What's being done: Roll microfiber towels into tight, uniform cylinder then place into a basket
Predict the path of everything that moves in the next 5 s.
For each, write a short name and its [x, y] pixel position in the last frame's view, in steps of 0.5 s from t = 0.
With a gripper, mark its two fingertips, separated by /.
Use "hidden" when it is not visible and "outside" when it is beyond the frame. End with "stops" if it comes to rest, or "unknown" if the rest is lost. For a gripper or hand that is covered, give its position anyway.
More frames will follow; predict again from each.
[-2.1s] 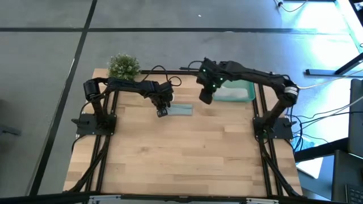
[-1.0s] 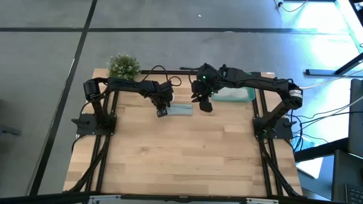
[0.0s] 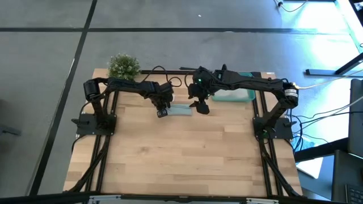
robot's right gripper: [190, 107]/[189, 99] [190, 107]/[189, 99] [189, 106]/[188, 99] [188, 106]/[186, 98] [184, 111]/[183, 98] [181, 114]/[180, 102] [179, 115]/[178, 103] [178, 116]/[177, 104] [178, 117]/[177, 105] [178, 116]/[177, 107] [178, 112]/[177, 111]

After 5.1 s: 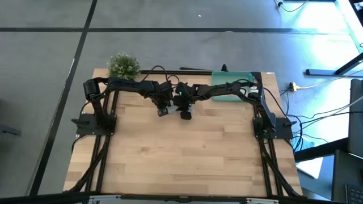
light blue microfiber towel: [178, 108] [177, 108] [177, 107] [176, 106] [174, 102] [190, 94] [210, 84] [227, 78] [230, 81] stops
robot's left gripper: [165, 107]/[165, 107] [168, 104]/[169, 105] [168, 103]/[169, 106] [167, 99]/[168, 101] [160, 91]/[161, 93] [151, 87]/[152, 89] stops
robot's right gripper: [178, 112]/[177, 111] [178, 113]/[177, 112] [178, 113]/[177, 112] [178, 113]/[178, 112] [177, 108]/[177, 107] [183, 92]/[183, 90] [204, 78]/[205, 76] [228, 82]/[228, 80] [231, 84]/[231, 83] [230, 87]/[230, 85] [229, 86]/[229, 81]

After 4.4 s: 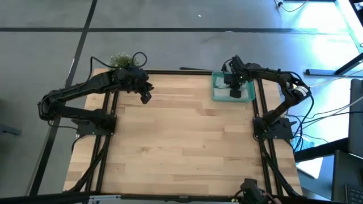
robot's left gripper: [152, 86]/[154, 88] [152, 86]/[154, 88] [152, 86]/[154, 88] [152, 86]/[153, 88] [152, 89]/[152, 89] [134, 87]/[134, 87] [133, 92]/[133, 92] [135, 96]/[135, 96] stops
robot's right gripper: [230, 87]/[230, 86] [229, 87]/[230, 82] [229, 85]/[231, 78] [227, 82]/[230, 75] [210, 77]/[210, 76] [213, 81]/[214, 81] [219, 92]/[219, 92] [226, 98]/[226, 98] [225, 108]/[225, 108] [225, 106]/[225, 105] [225, 106]/[225, 105]

